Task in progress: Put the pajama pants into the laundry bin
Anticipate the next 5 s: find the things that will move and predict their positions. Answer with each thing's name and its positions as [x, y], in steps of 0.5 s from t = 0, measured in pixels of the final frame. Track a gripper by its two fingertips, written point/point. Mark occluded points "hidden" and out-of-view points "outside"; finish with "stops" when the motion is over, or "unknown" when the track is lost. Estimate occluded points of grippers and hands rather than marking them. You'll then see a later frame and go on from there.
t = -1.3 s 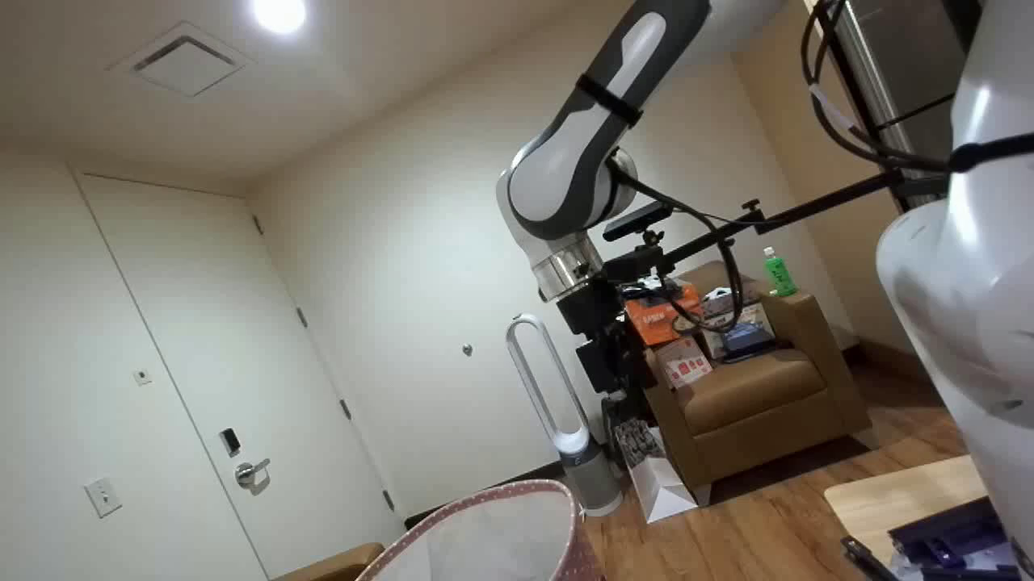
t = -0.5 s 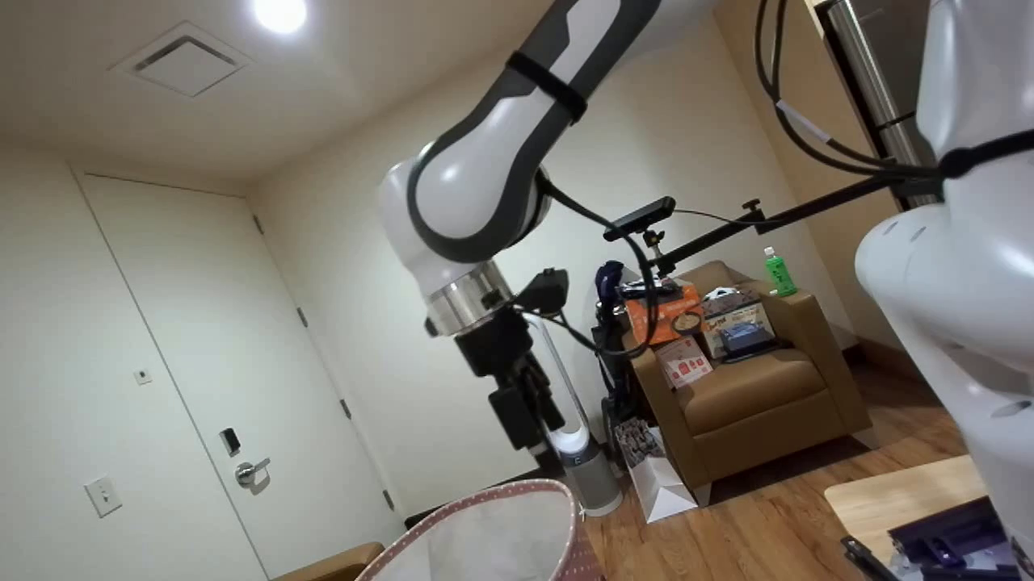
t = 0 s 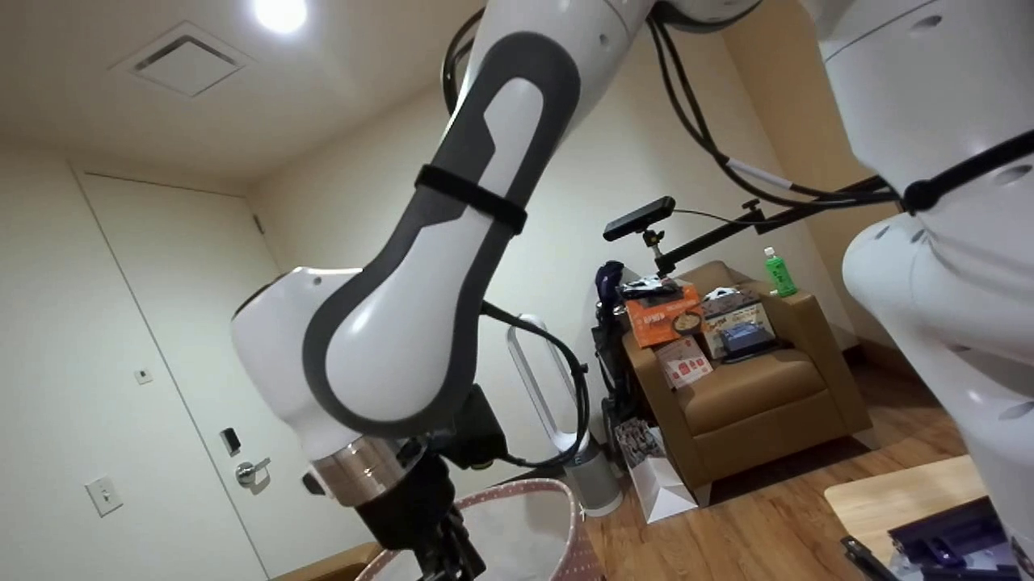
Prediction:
gripper: [479, 574]/outside outside outside outside outside outside outside outside outside outside outside

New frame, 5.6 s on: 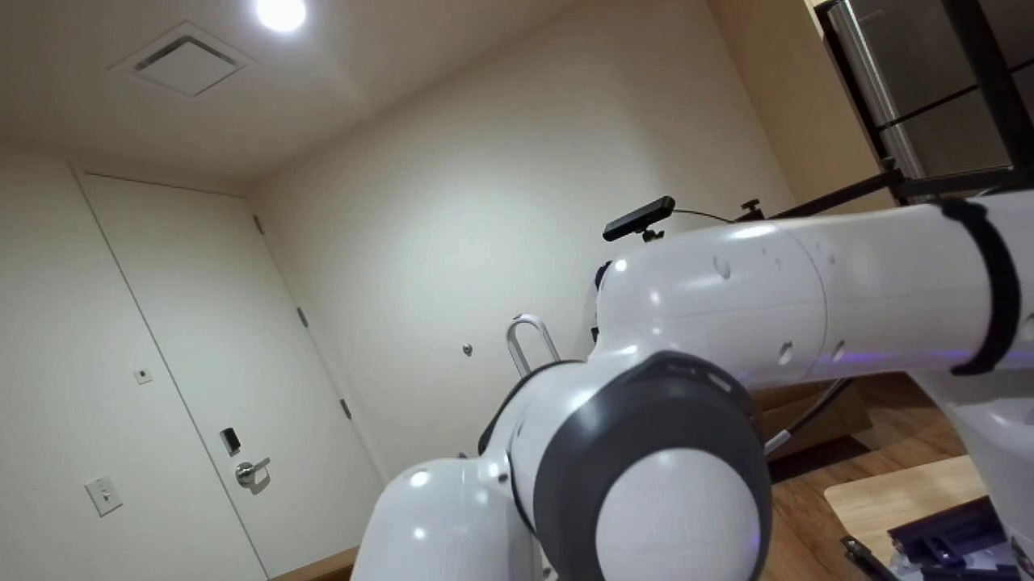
plaid pajama pants: hidden hidden hidden hidden hidden hidden hidden hidden [299, 563] [294, 550] [343, 523]
gripper: outside outside outside outside outside outside outside outside [277, 571]/[268, 578] [283, 529]/[275, 534] [349, 459]/[342, 462]

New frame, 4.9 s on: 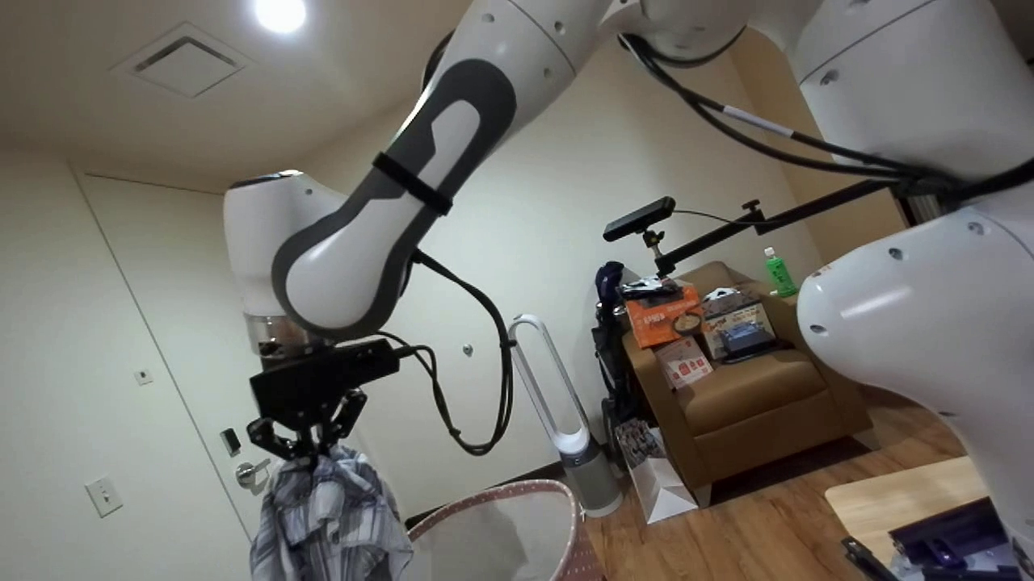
plaid pajama pants: [330, 525] [379, 519] [429, 514] [470, 514] [494, 527] [508, 537] [501, 533] [485, 537] [462, 558] hidden hidden
gripper: [324, 470]/[316, 474] [385, 416]/[379, 417] [431, 361]/[425, 360] [467, 452]/[460, 453] [519, 499]/[512, 500] [519, 505]/[513, 506] [507, 492]/[501, 495] [500, 489]/[495, 492] [470, 558]/[466, 563] outside outside

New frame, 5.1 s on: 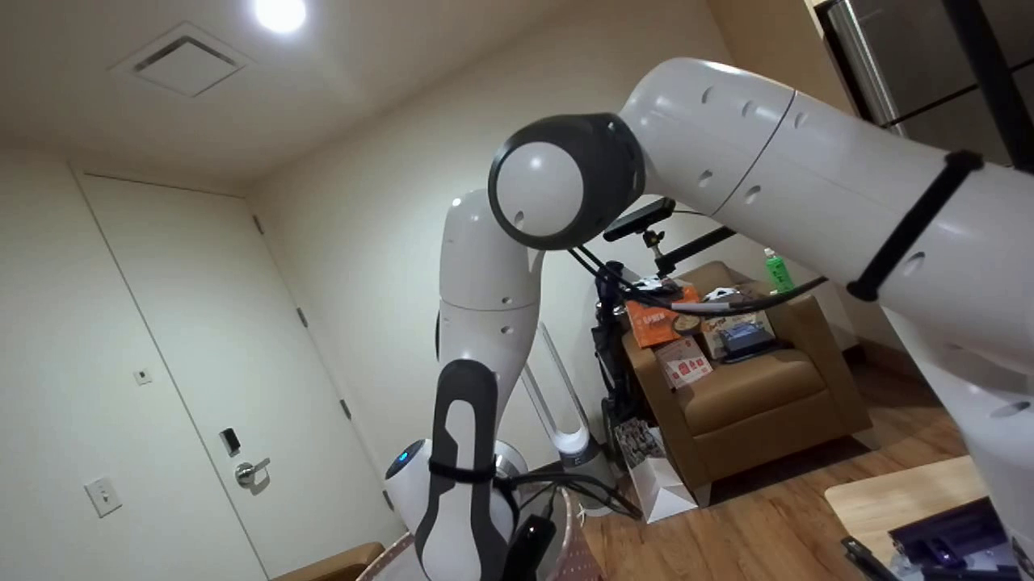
gripper: outside outside [466, 494]/[431, 545] [441, 507]/[406, 567] outside outside outside outside outside outside outside

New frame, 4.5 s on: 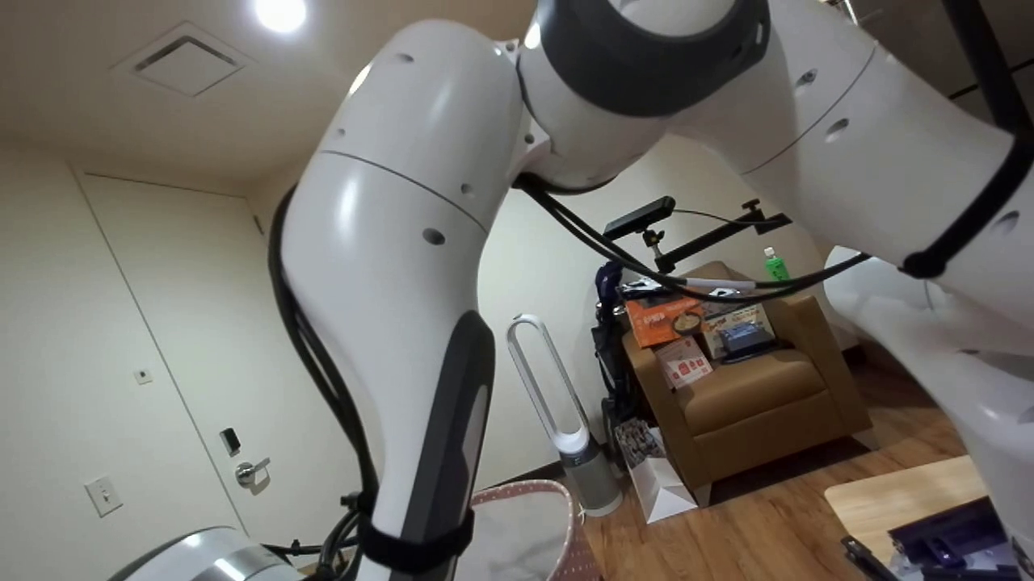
gripper: outside outside outside outside outside outside outside outside outside [384, 465]/[384, 466] [537, 519]/[537, 520]

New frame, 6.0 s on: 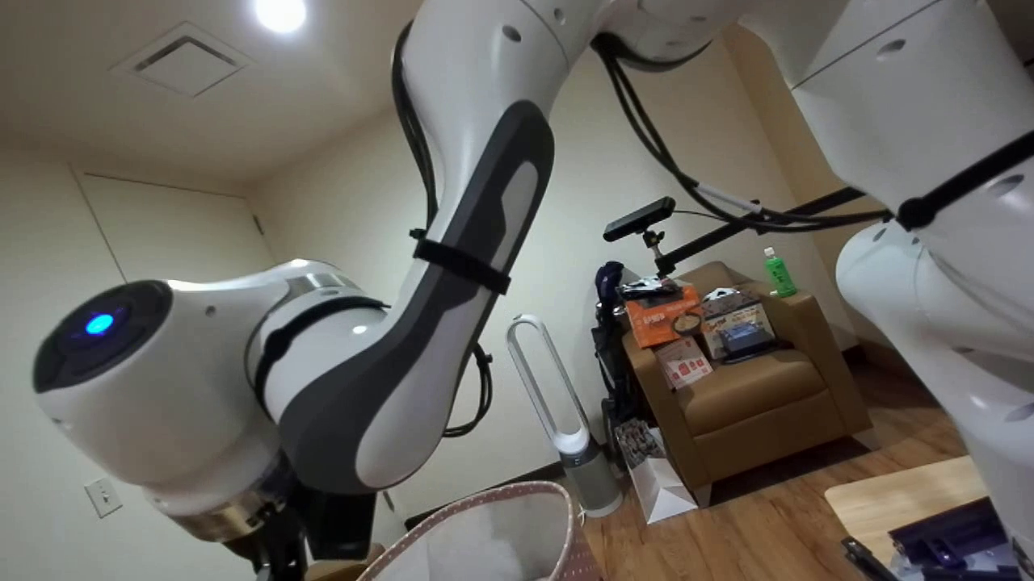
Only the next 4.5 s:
gripper: [327, 517]/outside outside outside outside outside outside outside outside outside outside

